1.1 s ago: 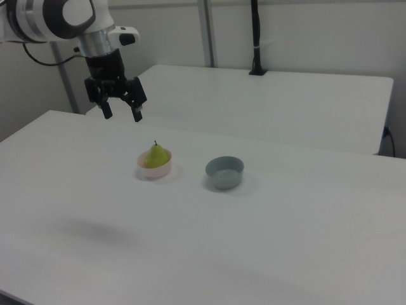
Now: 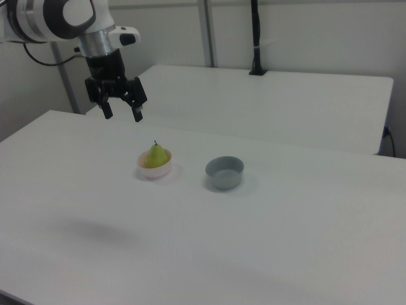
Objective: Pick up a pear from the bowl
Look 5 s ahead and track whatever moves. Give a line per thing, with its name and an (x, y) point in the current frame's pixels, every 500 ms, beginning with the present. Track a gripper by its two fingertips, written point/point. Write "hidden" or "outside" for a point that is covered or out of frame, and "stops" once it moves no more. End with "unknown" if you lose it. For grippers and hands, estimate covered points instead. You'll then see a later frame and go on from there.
green pear: (157, 158) (157, 158) (157, 158) (157, 158) (157, 158) (157, 158) (157, 158) (157, 157) (157, 157) (156, 151) (164, 147)
gripper: (139, 120)/(112, 118) (148, 119)/(121, 117) (155, 123)/(129, 121) (160, 130)/(135, 129) (163, 142)/(139, 141) (165, 148)/(142, 148) (164, 152)/(146, 152) (161, 151)/(149, 151) (161, 151)/(149, 151) (161, 144)/(149, 144) (161, 135)/(149, 135)

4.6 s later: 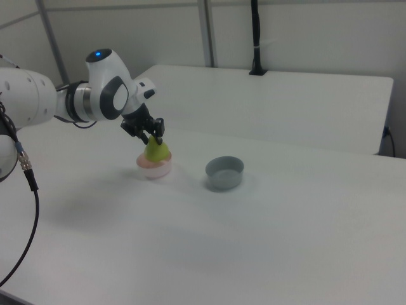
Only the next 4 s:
green pear: (156, 150) (166, 147) (176, 155) (188, 180) (196, 195) (197, 197) stops
gripper: (160, 142)/(148, 142) (163, 134)/(150, 134) (185, 145)/(173, 144) (197, 172)/(183, 172) (205, 188)/(190, 187) (207, 179)/(179, 179) (167, 145)/(140, 145) (136, 127)/(110, 125) (138, 128)/(112, 126)

